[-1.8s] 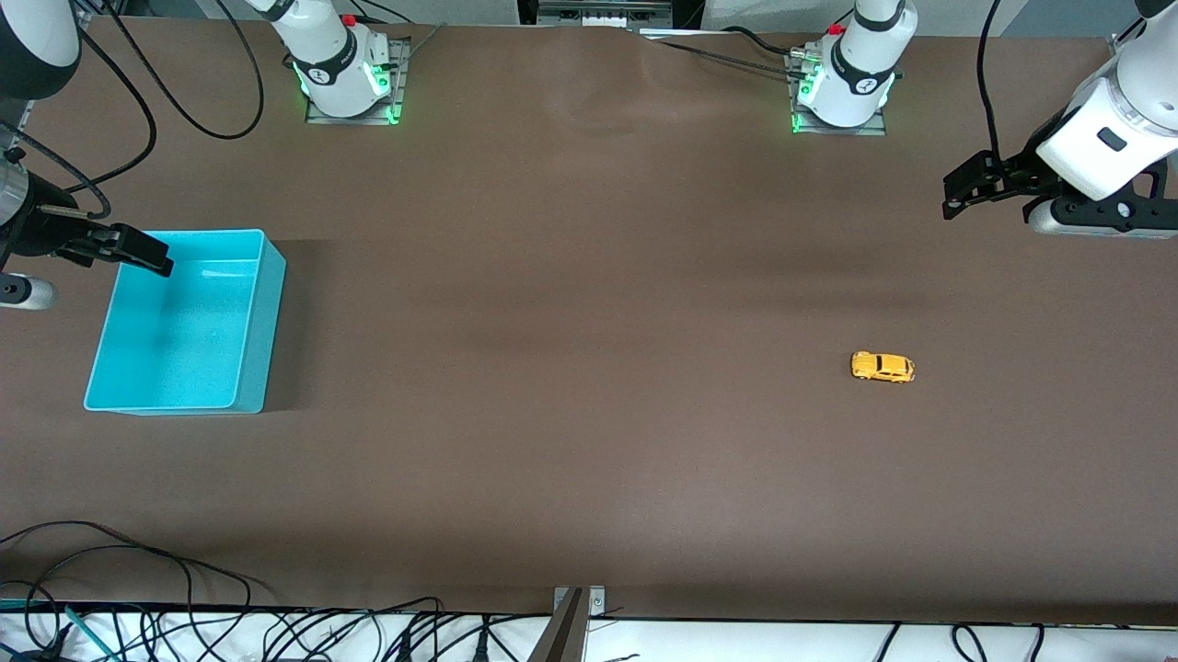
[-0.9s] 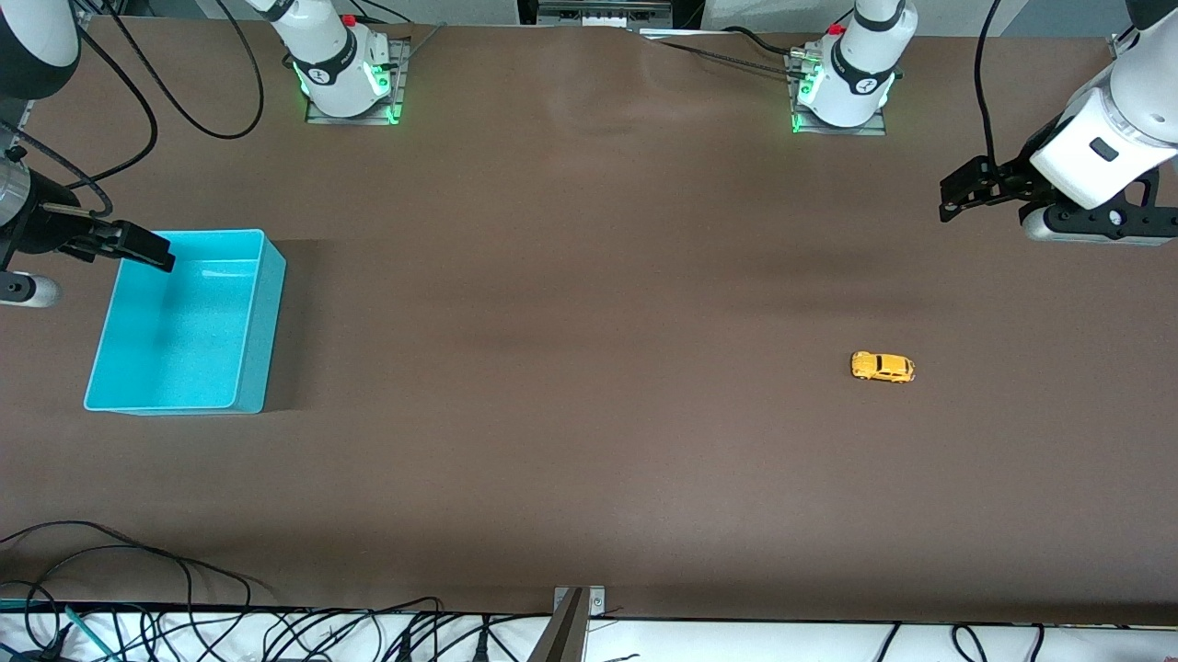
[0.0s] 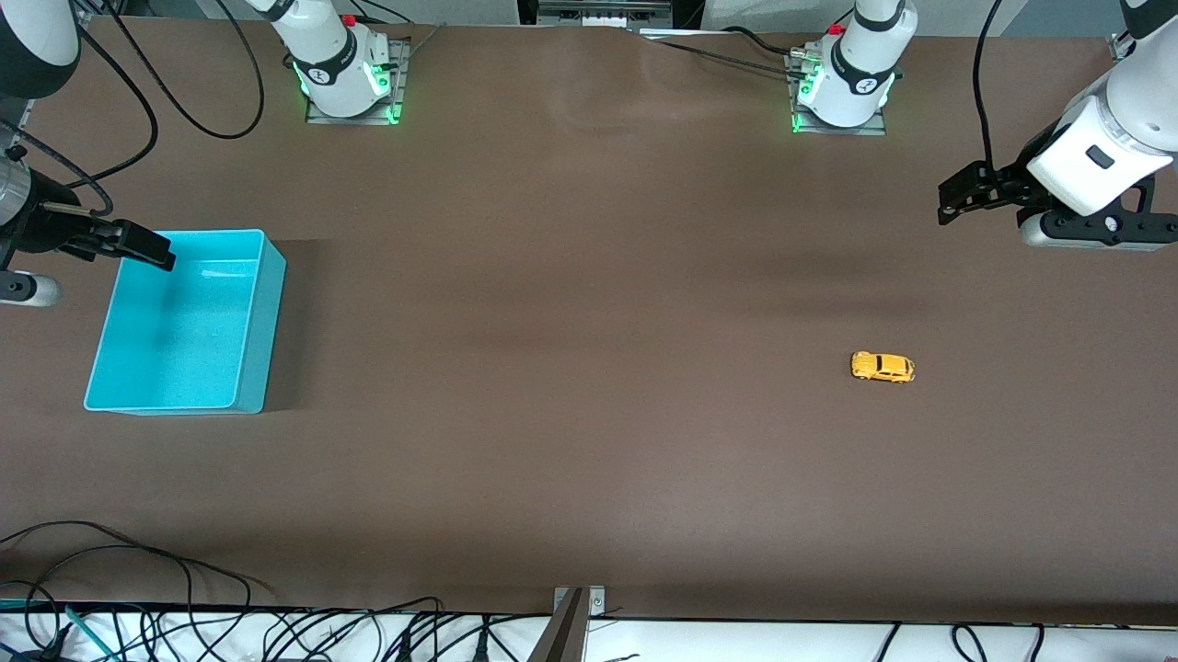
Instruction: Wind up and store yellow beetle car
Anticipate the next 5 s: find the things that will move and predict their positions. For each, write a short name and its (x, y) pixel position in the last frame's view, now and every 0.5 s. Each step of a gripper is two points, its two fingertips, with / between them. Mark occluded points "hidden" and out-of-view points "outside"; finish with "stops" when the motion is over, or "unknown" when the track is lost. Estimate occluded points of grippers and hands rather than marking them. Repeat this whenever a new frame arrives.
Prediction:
robot's left gripper: (944, 216)/(1016, 219) (944, 216)/(1016, 219) (944, 216)/(1016, 219) (944, 216)/(1016, 219) (942, 226)/(1012, 241) (982, 267)/(1032, 313) (935, 328)/(958, 382) (906, 339)/(919, 388) (888, 343)/(896, 389) (882, 348)/(888, 382) (882, 355)/(886, 377)

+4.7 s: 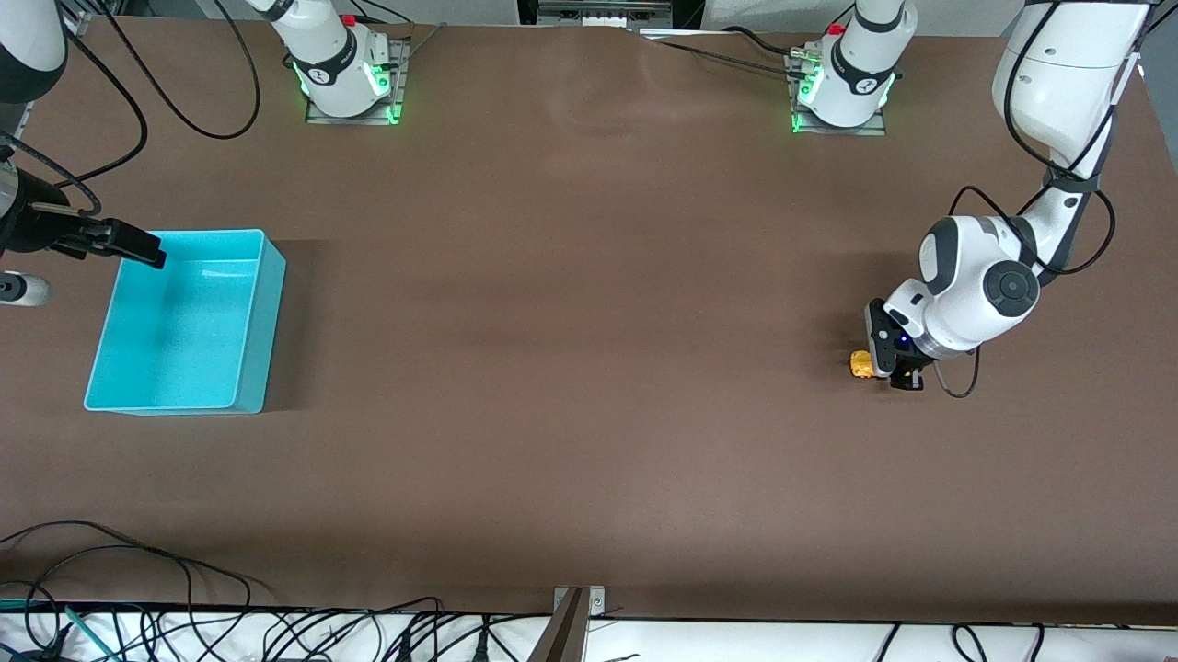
yellow beetle toy car: (882, 366) (884, 366) (907, 364) (952, 362) (981, 360) (1003, 359) (1028, 353) (1031, 353) (1019, 352) (963, 348) (745, 346)
robot's left gripper: (882, 354)/(886, 377) (883, 354)/(886, 376) (908, 352)/(913, 374) (952, 351)/(957, 372) (984, 350)/(987, 372) (1007, 350)/(1010, 371) (1032, 344)/(1038, 365) (1033, 344)/(1038, 365) (1033, 344)/(1038, 365) (1035, 330)/(1042, 375) (1060, 321)/(1071, 375)

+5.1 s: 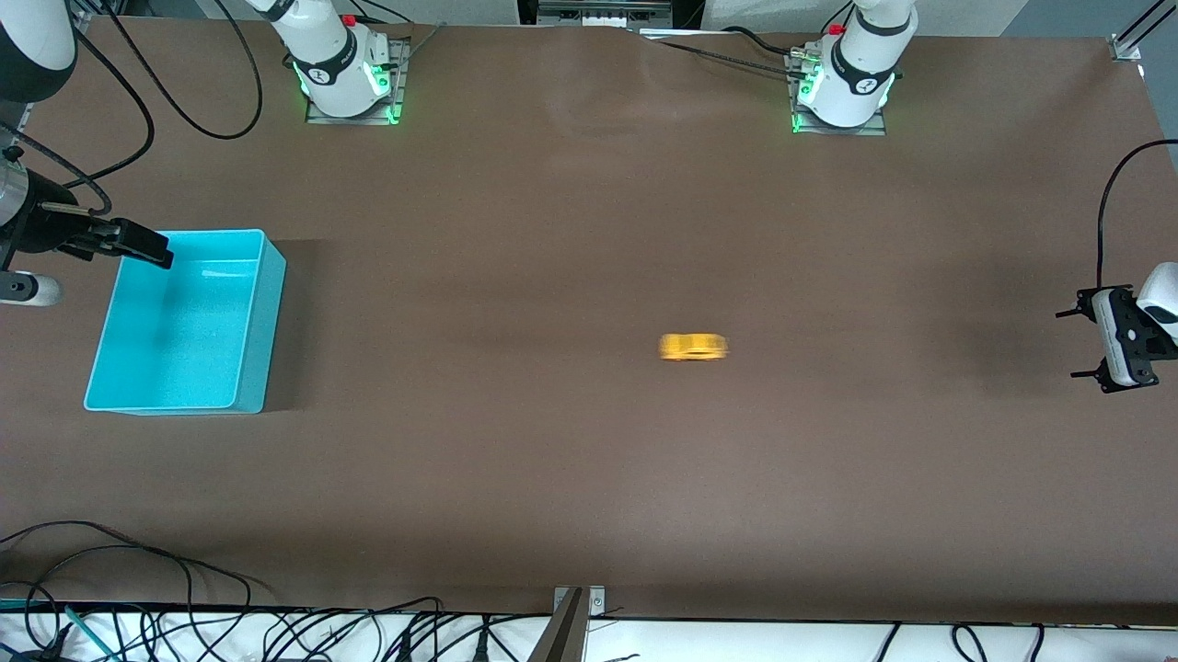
yellow beetle toy car: (694, 346) (333, 353) (330, 358) (327, 364) (324, 368) (324, 368) (324, 368) (324, 368) (325, 368) (319, 367) (254, 338)
robot's left gripper: (1063, 318)/(1077, 372) (1058, 297)/(1084, 352) (1049, 290)/(1081, 345) (1028, 278)/(1073, 329) (957, 262)/(1018, 300) (963, 257)/(1033, 290) (952, 247)/(1026, 264) (952, 216)/(1026, 232) stops
robot's right gripper: (95, 254)/(166, 261) (95, 254)/(165, 261) (85, 253)/(156, 262) (160, 285)/(226, 282) (227, 364)/(280, 335) (293, 376)/(327, 335) (286, 383)/(315, 341) (301, 386)/(329, 346) (310, 385)/(334, 350) (317, 381)/(330, 361) (259, 350)/(277, 329)

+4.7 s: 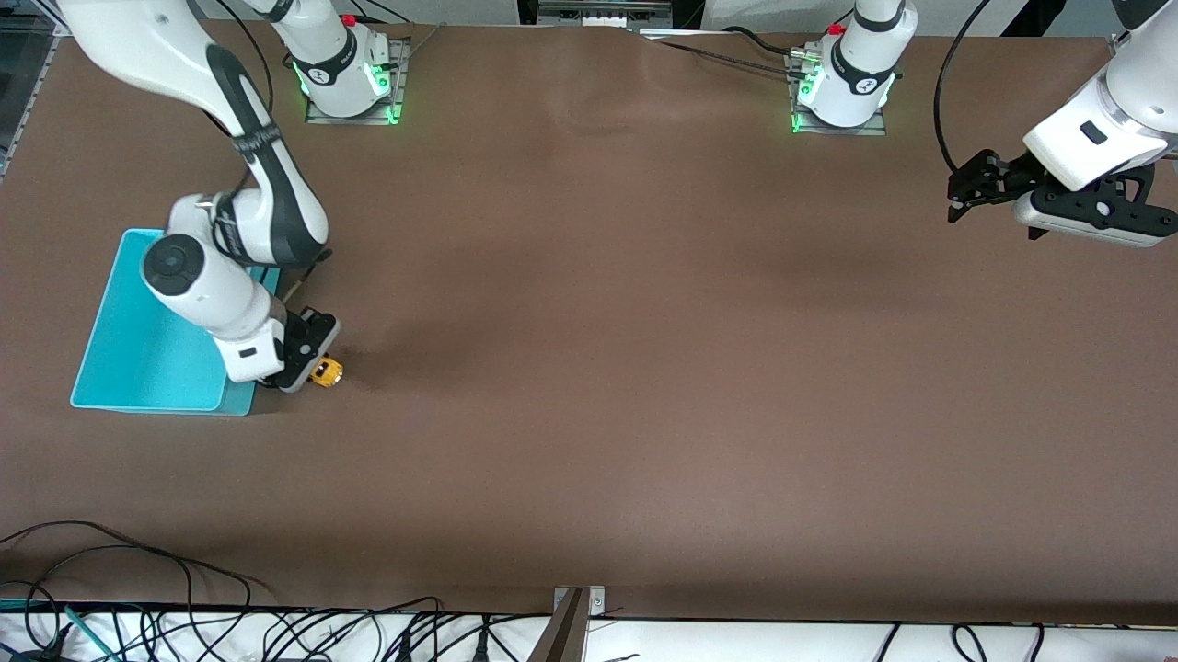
yellow beetle toy car: (315, 366) (213, 320) (169, 316) (182, 320) (195, 323) (203, 326) stops
robot's right gripper: (306, 377)/(321, 356) (198, 329)/(219, 308) (155, 321)/(177, 304) (181, 327)/(201, 312) (189, 332)/(209, 317) (192, 332)/(212, 318) (176, 343)/(215, 314) (128, 330)/(179, 301) (94, 300)/(161, 287) (87, 283)/(158, 276) (87, 279)/(158, 272)

